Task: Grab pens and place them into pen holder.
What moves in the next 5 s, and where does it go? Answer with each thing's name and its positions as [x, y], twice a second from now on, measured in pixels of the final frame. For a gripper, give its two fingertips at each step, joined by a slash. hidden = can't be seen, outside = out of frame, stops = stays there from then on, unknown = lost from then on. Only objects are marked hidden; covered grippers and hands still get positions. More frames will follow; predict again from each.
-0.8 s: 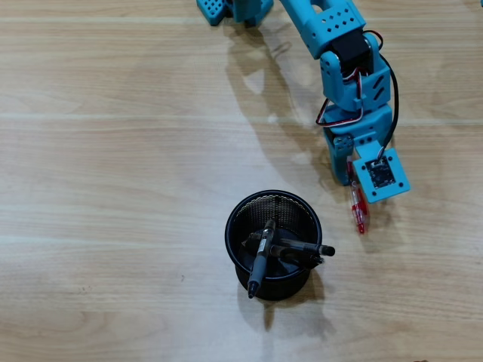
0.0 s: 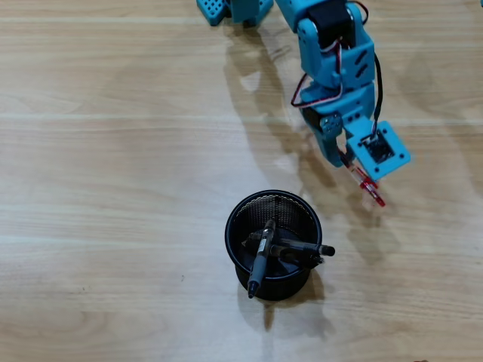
red pen: [350, 165] [332, 121] [309, 104] [283, 104] [274, 136] [276, 190] [271, 252] stops
blue robot gripper: [338, 165]/[351, 159] [320, 124]/[333, 118] [297, 110]/[312, 105] [272, 114]/[290, 111] [264, 147]/[284, 143] [267, 197]/[288, 193] [259, 205]/[287, 198] [259, 171]/[284, 168] [264, 115]/[271, 116] [248, 94]/[251, 92] [248, 93]/[251, 91]

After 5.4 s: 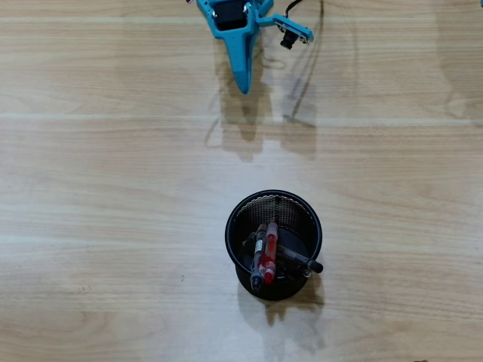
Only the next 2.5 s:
blue robot gripper: [244, 94]/[247, 90] [242, 91]/[244, 88] [239, 88]/[241, 85] stops

